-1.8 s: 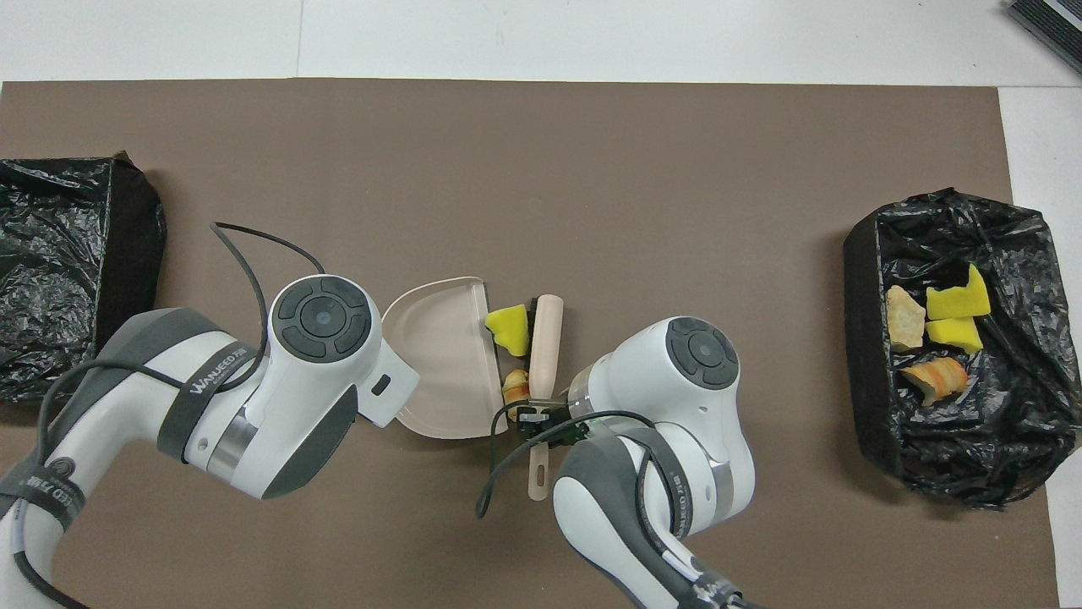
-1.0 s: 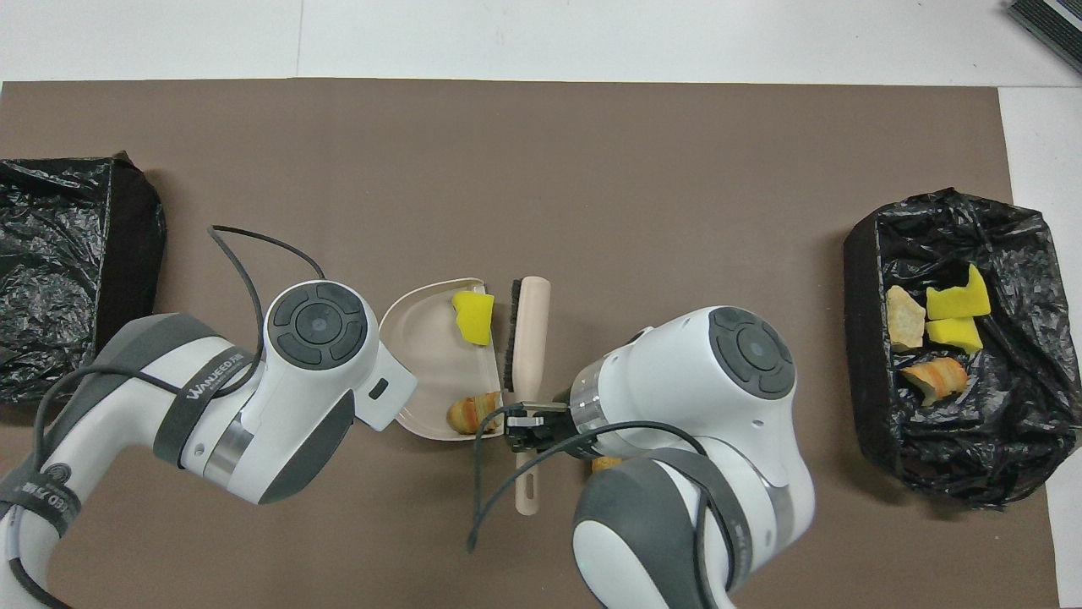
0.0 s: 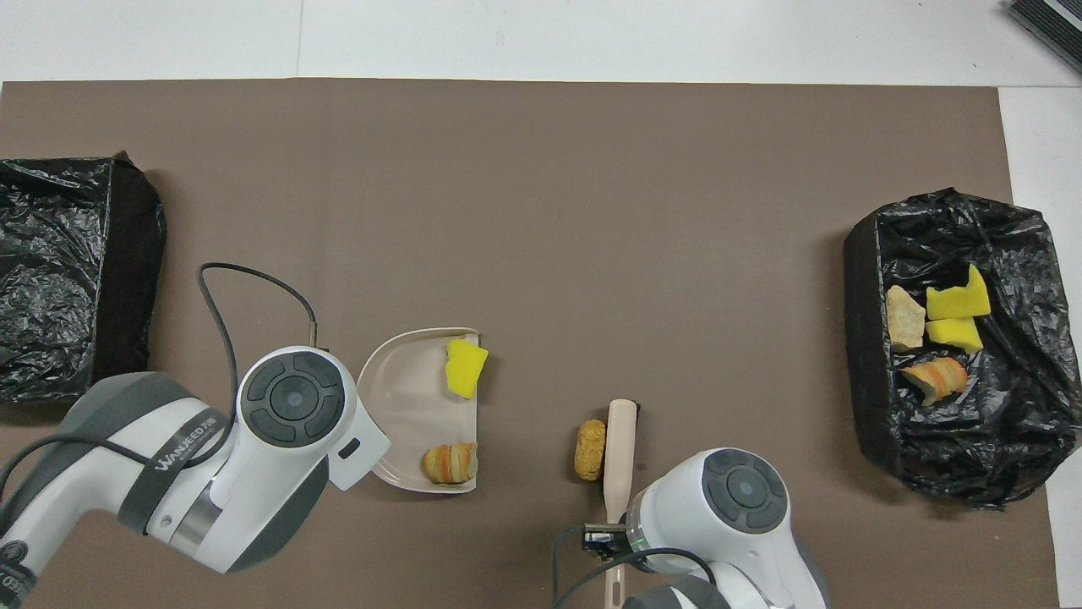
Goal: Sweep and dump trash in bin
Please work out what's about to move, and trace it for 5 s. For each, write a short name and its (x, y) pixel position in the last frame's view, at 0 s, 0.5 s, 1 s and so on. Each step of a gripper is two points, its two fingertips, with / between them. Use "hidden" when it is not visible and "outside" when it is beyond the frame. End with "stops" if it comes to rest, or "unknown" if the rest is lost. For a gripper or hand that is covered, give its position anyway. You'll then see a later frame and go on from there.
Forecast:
beige dustpan: (396, 409) (402, 406) (402, 406) (402, 406) (396, 389) (394, 386) (396, 392) (395, 388) (393, 385) (368, 366) (278, 332)
beige hand brush: (617, 504) (576, 484) (532, 465) (483, 466) (539, 482) (562, 484) (553, 476) (498, 470) (482, 472) (533, 481) (569, 483)
yellow sponge piece: (465, 367) (471, 364) (472, 364) (447, 353) (435, 333) (433, 330) (435, 338) (434, 334) (432, 329) (405, 309) (321, 270)
striped croissant piece: (450, 462) (456, 459) (456, 458) (447, 460) (460, 440) (466, 437) (468, 444) (458, 441) (441, 437) (420, 420) (337, 391)
oval brown bread roll: (590, 448) (552, 430) (507, 411) (449, 400) (475, 395) (491, 396) (492, 400) (474, 393) (454, 388) (429, 368) (345, 335)
robot's left gripper: (314, 418)/(315, 394) (321, 415)/(322, 392) (321, 415)/(322, 392) (321, 415)/(322, 392) (316, 400)/(316, 378) (314, 406)/(314, 384) (319, 408)/(319, 386) (319, 408)/(318, 386) (312, 400)/(311, 378) (260, 376)/(259, 353) (75, 328)/(73, 302)
robot's right gripper: (623, 552)/(606, 551) (559, 520)/(543, 518) (476, 502)/(460, 499) (462, 510)/(445, 508) (573, 535)/(554, 537) (606, 537)/(588, 539) (535, 517)/(518, 518) (494, 514)/(477, 515) (490, 521)/(472, 522) (585, 531)/(565, 533) (577, 524)/(558, 526)

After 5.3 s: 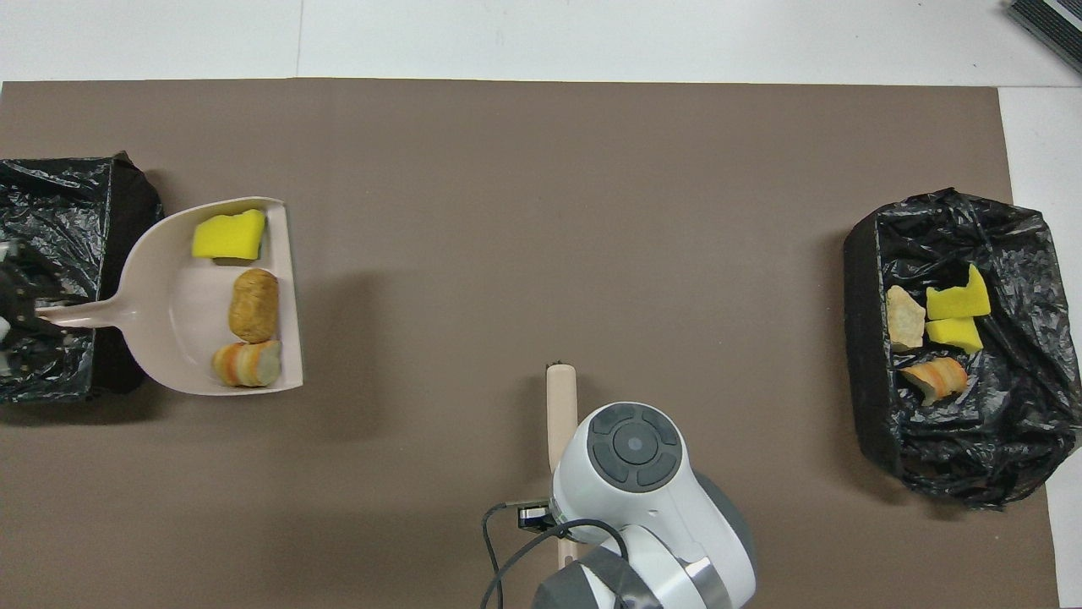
beige dustpan: (178, 299) (44, 256) (17, 261) (0, 264) hidden hidden hidden (12, 251) (137, 238) (355, 236) (481, 238)
beige hand brush: (565, 480) (534, 484) stops
yellow sponge piece: (228, 235) (85, 188) hidden hidden hidden (4, 232) (0, 233) hidden hidden (0, 233) (0, 233)
striped croissant piece: (247, 364) (120, 321) hidden hidden hidden (5, 353) stops
oval brown bread roll: (254, 304) (118, 259) hidden hidden hidden (49, 299) stops
robot's left gripper: outside outside outside outside outside outside outside outside (143, 280)/(131, 256) (370, 308)/(349, 294) (492, 296)/(470, 294)
robot's right gripper: (546, 525)/(528, 526) (544, 529)/(520, 531) (579, 504)/(513, 506) (693, 447)/(621, 442) (839, 370)/(757, 356) (1036, 307)/(942, 293) outside/(991, 313) outside/(985, 329) (1077, 337)/(980, 331) stops

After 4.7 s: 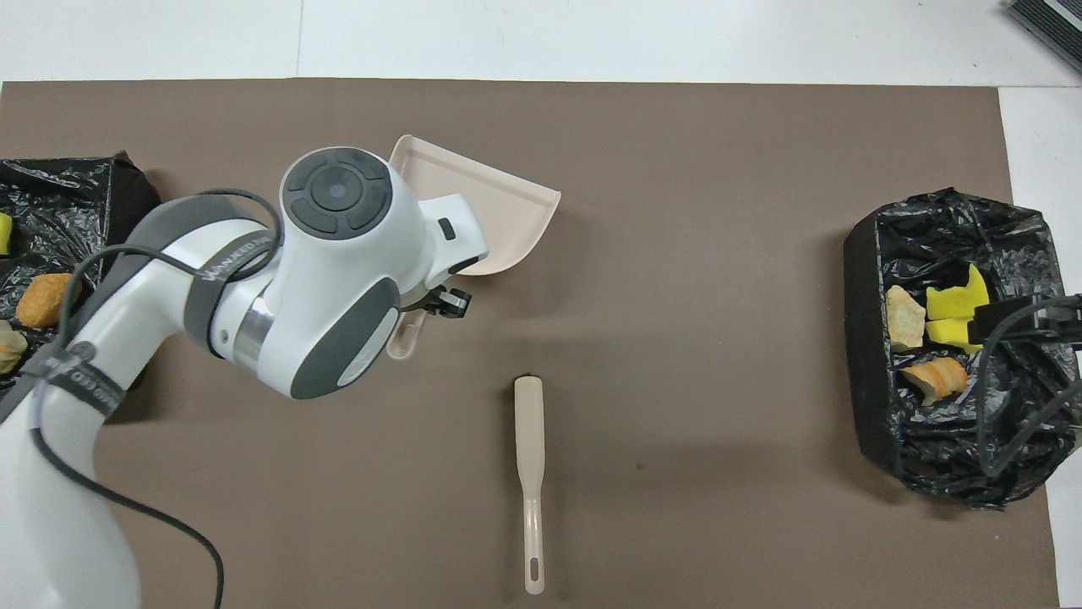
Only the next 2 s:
beige dustpan: (467, 237) (493, 243) (516, 251) (527, 254) (527, 254)
robot's left gripper: (442, 302)/(420, 295) (508, 303)/(487, 302) (521, 307)/(498, 304) (482, 297)/(417, 292) (351, 305)/(273, 297)

